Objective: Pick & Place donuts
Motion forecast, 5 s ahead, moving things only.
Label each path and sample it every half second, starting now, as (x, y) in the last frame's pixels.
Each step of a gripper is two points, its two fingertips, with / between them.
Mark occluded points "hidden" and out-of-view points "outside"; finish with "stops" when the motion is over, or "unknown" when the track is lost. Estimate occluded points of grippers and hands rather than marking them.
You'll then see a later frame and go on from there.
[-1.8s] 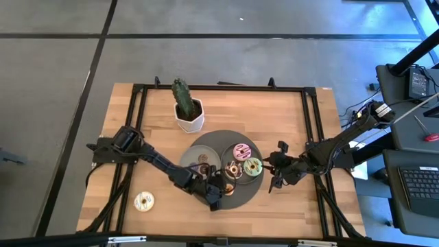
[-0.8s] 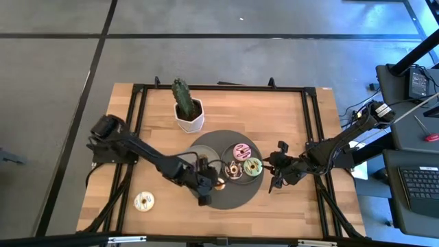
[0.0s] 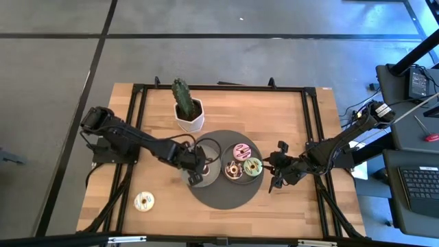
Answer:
robot's left gripper: (199, 166)/(199, 166) (199, 165)/(199, 165) (199, 165)/(199, 166) (198, 166)/(199, 168) (198, 164)/(200, 168) (198, 160)/(201, 166) (179, 168)/(183, 174) (159, 191)/(164, 196) (145, 194)/(150, 198) (141, 195)/(145, 201) (144, 194)/(146, 198)

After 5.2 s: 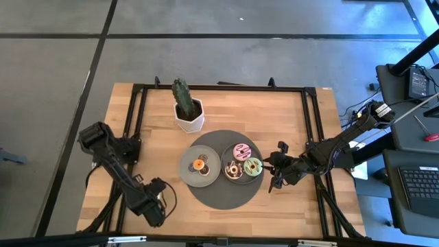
white sprinkled donut: (154, 198) (200, 178) (234, 166) (246, 160) stops
robot's left gripper: (149, 194)/(149, 195) (199, 175)/(199, 176) (236, 162)/(236, 162) (247, 157)/(247, 157) (244, 155)/(244, 156) (245, 155)/(245, 156) (245, 155)/(245, 158) (244, 151)/(243, 157) (226, 155)/(226, 161) (200, 158)/(201, 165) (186, 149)/(187, 155)
robot's right gripper: (262, 166)/(263, 161) (266, 170)/(266, 165) (276, 167)/(277, 162) (275, 166)/(275, 161) (269, 162)/(270, 157) (266, 161)/(267, 156) (266, 163)/(267, 158) (266, 163)/(267, 158) (274, 161)/(274, 156) (282, 167)/(282, 162) (287, 162)/(286, 158)

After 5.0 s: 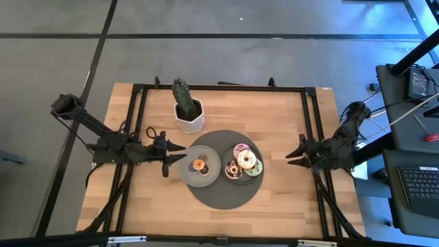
robot's left gripper: (186, 149)/(187, 155) (180, 134)/(181, 139) (175, 127)/(176, 132) stops
robot's right gripper: (287, 162)/(286, 158) (287, 159)/(285, 154) (286, 158)/(285, 153) (286, 157)/(285, 152) (288, 154)/(287, 149) (283, 147)/(283, 137) (265, 156)/(265, 146) (250, 167)/(248, 159) (248, 168)/(247, 161) (247, 164)/(247, 163) (244, 168)/(244, 167)

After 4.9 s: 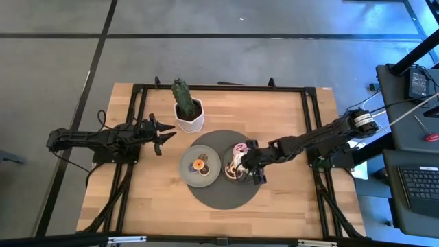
robot's right gripper: (244, 166)/(244, 166) (244, 169)/(243, 167) (245, 171)/(243, 163) (266, 161)/(265, 152) (278, 154)/(277, 146) (283, 146)/(282, 137) (281, 152)/(280, 143) (281, 159)/(278, 150) stops

